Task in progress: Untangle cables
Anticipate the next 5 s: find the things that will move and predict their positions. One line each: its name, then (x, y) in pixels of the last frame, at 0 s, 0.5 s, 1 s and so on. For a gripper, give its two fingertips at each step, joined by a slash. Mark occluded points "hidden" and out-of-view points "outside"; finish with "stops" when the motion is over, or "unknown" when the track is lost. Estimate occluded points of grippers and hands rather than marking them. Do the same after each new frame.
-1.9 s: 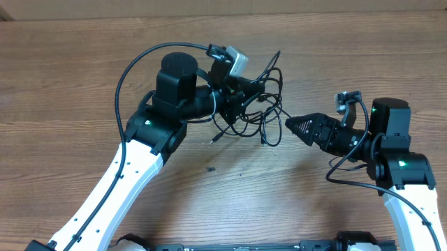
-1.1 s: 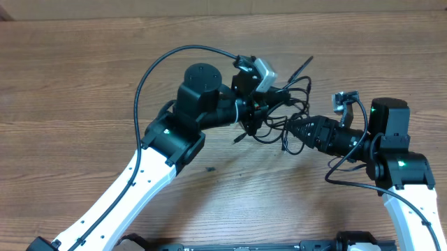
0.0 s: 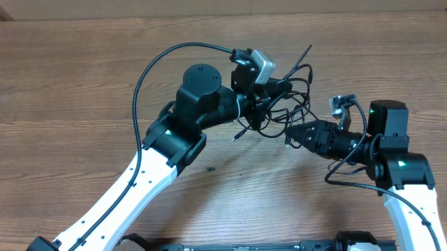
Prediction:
tangled black cables: (282, 104) (287, 106) (286, 112) (278, 119) (273, 118) (265, 116) (246, 101) (269, 101) (280, 97) (285, 90) (287, 89)
robot's left gripper: (291, 86)/(291, 86) (300, 91)/(300, 91) (289, 95)/(289, 95) (276, 104)/(276, 105) (280, 104)/(280, 105) (268, 93)/(268, 93) (253, 68)/(253, 68) (267, 72)/(268, 72) (283, 71)/(283, 71) (289, 67)/(289, 67) (290, 68)/(290, 68)
robot's right gripper: (288, 132)/(295, 135) (290, 133)/(293, 134) (292, 132)/(292, 132) (292, 123)/(292, 123) (286, 121)/(298, 123) (293, 121)/(309, 129) (296, 120)/(314, 130) (296, 121)/(314, 130) (293, 121)/(310, 130) (297, 124)/(313, 134) (306, 130)/(325, 142)

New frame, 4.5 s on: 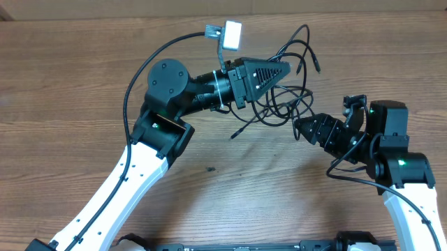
tangled black cables: (286, 89) (287, 89) (266, 96) (254, 99) (243, 105) (254, 98) (261, 116) (258, 109) (265, 112) (268, 130) (266, 132)
robot's left gripper: (289, 67)/(289, 67) (289, 68)/(289, 68) (266, 65)/(266, 65) (249, 66)/(250, 66) (241, 73)/(241, 73) (254, 75)/(254, 75) (260, 90)/(260, 90) (259, 83)/(259, 83) (260, 93)/(260, 93) (257, 118)/(257, 118) (260, 105)/(260, 105)
robot's right gripper: (297, 125)/(314, 134) (306, 130)/(326, 142) (307, 135)/(327, 148) (308, 139)/(329, 152) (304, 130)/(327, 144) (299, 125)/(321, 139) (300, 123)/(321, 128) (298, 124)/(320, 123) (295, 125)/(316, 123) (292, 126)/(312, 121) (283, 146)/(297, 132)

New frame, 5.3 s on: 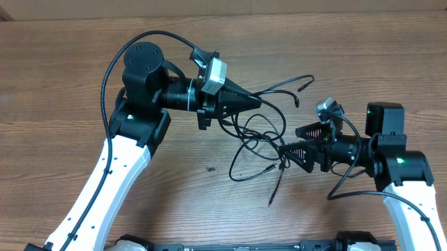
tangled black cables: (265, 132) (273, 134) (275, 130) (272, 128) (277, 126) (283, 119) (298, 117) (299, 121) (284, 120) (265, 116) (265, 112)
robot's left gripper: (260, 103)/(260, 103) (282, 107)/(282, 107) (274, 100)/(274, 100) (275, 99)/(275, 100) (278, 103)/(278, 103) (277, 105)/(277, 105) (275, 109)/(275, 110) (258, 97)/(258, 97) (253, 93)/(253, 93) (250, 79)/(250, 79) (254, 73)/(254, 73)
robot's right gripper: (281, 149)/(294, 132) (273, 154)/(284, 137) (276, 146)/(282, 137) (278, 144)/(282, 137) (280, 139)/(280, 139) (293, 119)/(293, 119) (338, 109)/(338, 109) (394, 124)/(394, 124) (393, 117)/(408, 137) (368, 112)/(388, 130) (320, 122)/(340, 121)

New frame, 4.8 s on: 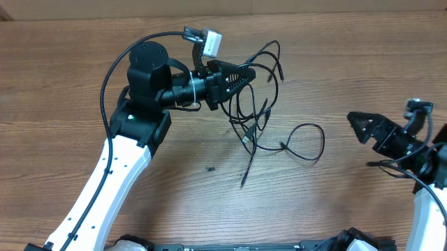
tangled black cables: (265, 113) (264, 112) (268, 113) (274, 117) (279, 121) (264, 109) (262, 117) (257, 124) (251, 131) (253, 127) (261, 126)
robot's left gripper: (254, 73)/(254, 73) (256, 71)/(256, 71) (260, 74)/(260, 75) (280, 87)/(281, 87) (273, 80)/(273, 80) (253, 67)/(253, 67) (254, 77)/(254, 77) (249, 98)/(249, 98) (243, 99)/(243, 99) (250, 89)/(250, 90) (261, 89)/(261, 89)
robot's right gripper: (347, 116)/(367, 124) (295, 133)/(314, 123) (283, 130)/(304, 108) (285, 121)/(305, 99) (291, 116)/(310, 102) (292, 130)/(315, 124) (290, 135)/(312, 129) (287, 121)/(308, 112) (286, 109)/(305, 100) (272, 120)/(288, 107) (273, 117)/(286, 107)

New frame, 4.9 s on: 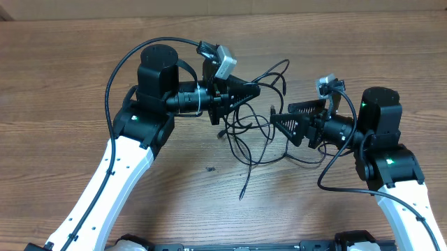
tangled black cables: (260, 125) (265, 128) (262, 121) (258, 115) (234, 114) (220, 101) (208, 91) (198, 84) (194, 84) (196, 88) (197, 90)
robot's left gripper: (259, 90)/(259, 91) (272, 94)/(275, 101) (245, 87)/(247, 88) (220, 81)/(220, 81) (197, 70)/(198, 70) (193, 42)/(193, 42) outside outside outside outside outside
robot's right gripper: (273, 118)/(287, 108) (278, 107)/(279, 106) (297, 98)/(297, 98) (314, 100)/(315, 100) (309, 112)/(321, 113) (308, 114)/(322, 115) (307, 113)/(322, 115) (301, 114)/(318, 117) (261, 120)/(278, 117) (229, 120)/(245, 115) (217, 117)/(235, 116)

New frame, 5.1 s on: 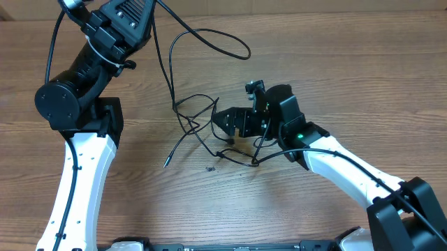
tangled black cables: (198, 91) (198, 92) (199, 93) (200, 95) (208, 102) (215, 107) (216, 106) (217, 105) (217, 106) (223, 102) (229, 98)
robot's left gripper: outside outside outside outside outside (181, 5)/(181, 5) (183, 3)/(183, 2) (183, 3)/(183, 3) (184, 4)/(184, 4) (184, 5)/(184, 5) (189, 41)/(189, 40)
robot's right gripper: (214, 118)/(232, 117) (206, 120)/(221, 121) (204, 119)/(212, 119) (210, 120)/(210, 120) (244, 110)/(244, 110) (270, 93)/(278, 96) (233, 110)/(253, 112) (227, 112)/(248, 114) (227, 120)/(232, 120) (232, 123)/(232, 123) (269, 103)/(269, 103)

